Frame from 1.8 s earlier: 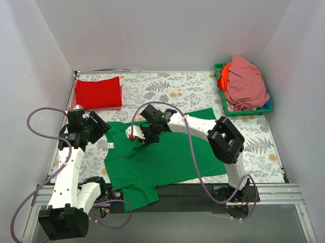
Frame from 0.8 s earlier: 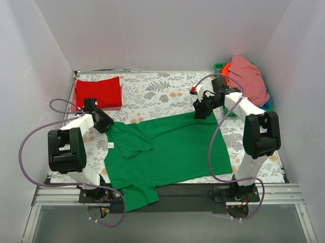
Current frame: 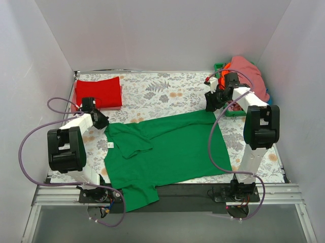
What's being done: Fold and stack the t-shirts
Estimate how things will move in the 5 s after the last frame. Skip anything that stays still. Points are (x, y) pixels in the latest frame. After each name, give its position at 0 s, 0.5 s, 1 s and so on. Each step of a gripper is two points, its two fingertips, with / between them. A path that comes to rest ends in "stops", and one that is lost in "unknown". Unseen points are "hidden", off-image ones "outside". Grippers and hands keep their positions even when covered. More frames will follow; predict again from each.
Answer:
green t-shirt: (162, 155) (162, 155) (163, 151) (164, 139) (162, 130) (160, 123) stops
robot's left gripper: (107, 124)/(108, 123) (104, 127)/(104, 126) (102, 125)/(103, 124) (103, 114)/(103, 113) (102, 98)/(102, 97) (95, 92)/(103, 85) (137, 145)/(147, 139) (132, 178)/(140, 173) (132, 177)/(138, 174) (133, 179)/(134, 178) (134, 174)/(135, 174)
robot's right gripper: (206, 111)/(210, 107) (208, 112)/(213, 109) (209, 102)/(209, 102) (207, 92)/(207, 92) (206, 81)/(206, 81) (200, 85)/(208, 79) (198, 132)/(200, 121) (201, 136)/(203, 125) (202, 135)/(205, 125) (203, 134)/(206, 125) (221, 133)/(224, 126)

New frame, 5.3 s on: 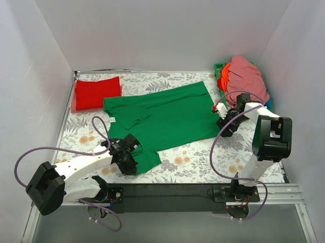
green t-shirt: (160, 122) (160, 122) (161, 120) (160, 118) (160, 115) (159, 112) (159, 111) stops
robot's left gripper: (134, 174)/(135, 173) (135, 170)/(136, 169) (134, 161)/(135, 160) (129, 148)/(130, 147) (125, 137)/(126, 136) (123, 126)/(124, 126) (122, 114)/(123, 113) (121, 107)/(122, 106) (121, 105)/(122, 104) (121, 101)/(122, 101) (120, 99)/(121, 98)
robot's right gripper: (222, 136)/(226, 129) (223, 133)/(225, 130) (223, 132)/(223, 132) (224, 123)/(224, 123) (221, 116)/(221, 116) (219, 109)/(219, 109) (217, 106)/(217, 106) (217, 105)/(217, 105) (215, 105)/(215, 105) (213, 103)/(213, 103) (213, 103)/(213, 103)

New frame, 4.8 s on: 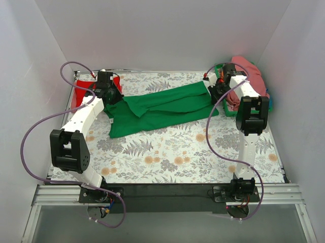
green t-shirt: (159, 109) (159, 109) (159, 109) (159, 108) (158, 108) (158, 108) (158, 108) (158, 108) (158, 109) (158, 109) (165, 128)
robot's left gripper: (120, 99)/(121, 98) (120, 99)/(121, 98) (121, 99)/(122, 98) (122, 96)/(123, 96) (117, 96)/(127, 91) (101, 115)/(116, 103) (112, 147)/(120, 133) (111, 139)/(116, 131) (111, 136)/(112, 134) (109, 136)/(110, 134) (107, 140)/(108, 139)
robot's right gripper: (213, 104)/(213, 104) (212, 101)/(212, 101) (209, 97)/(213, 94) (206, 98)/(211, 94) (199, 107)/(203, 104) (201, 124)/(203, 118) (200, 123)/(202, 117) (200, 122)/(201, 115) (201, 120)/(201, 114) (201, 118)/(201, 115) (212, 151)/(212, 151)

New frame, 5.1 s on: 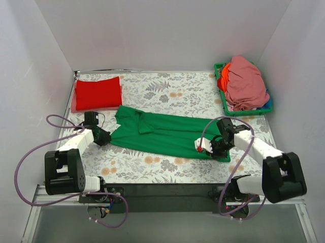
robot's left gripper: (108, 142)/(109, 140) (104, 133)/(113, 122) (130, 117)/(136, 110) (134, 114)/(137, 110) (135, 110)/(135, 109) (130, 111)/(132, 109) (126, 105)/(128, 102) (141, 107)/(141, 106) (136, 115)/(136, 114) (130, 111)/(133, 109) (134, 110)/(135, 109)
robot's right gripper: (213, 158)/(213, 158) (198, 137)/(198, 128) (190, 134)/(191, 130) stops

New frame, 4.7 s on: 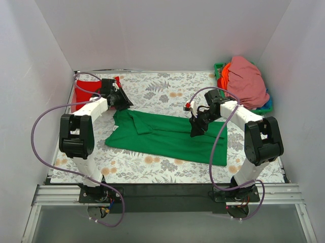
green t-shirt: (166, 137) (166, 137) (166, 137) (166, 137) (166, 137) (166, 137) (167, 136) (186, 128) (192, 123) stops
robot's left gripper: (130, 107)/(133, 105) (134, 112)/(136, 110) (130, 119)/(132, 118) (115, 104)/(125, 100) (109, 118)/(119, 114) (109, 118)/(119, 114) (108, 118)/(118, 114) (108, 118)/(118, 114) (114, 119)/(123, 115) (132, 125)/(139, 119) (147, 117)/(152, 111)
robot's right gripper: (190, 136)/(191, 131) (191, 136)/(192, 131) (191, 136)/(192, 131) (169, 120)/(170, 113) (144, 109)/(151, 103) (143, 111)/(149, 108) (148, 117)/(148, 117) (168, 109)/(168, 109) (181, 94)/(181, 94) (179, 92)/(183, 91) (191, 94)/(200, 83)

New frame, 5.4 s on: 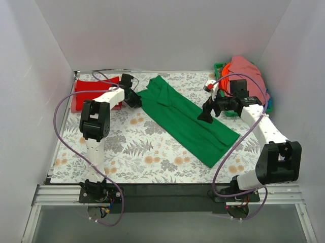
green t-shirt: (187, 120) (176, 116) (174, 116) (170, 115) (171, 126) stops
robot's left gripper: (140, 106)/(141, 106) (135, 97)/(140, 93) (117, 99)/(129, 96) (115, 115)/(127, 111) (120, 116)/(133, 114) (161, 146)/(170, 153) (176, 168)/(180, 177) (178, 168)/(182, 174) (180, 170)/(181, 173) stops
robot's right gripper: (197, 118)/(204, 105) (192, 139)/(195, 124) (185, 158)/(185, 145) (183, 156)/(183, 155) (162, 167)/(159, 156) (207, 149)/(208, 132) (208, 157)/(206, 139) (207, 158)/(206, 141) (208, 162)/(206, 145) (209, 168)/(205, 152) (208, 169)/(203, 157)

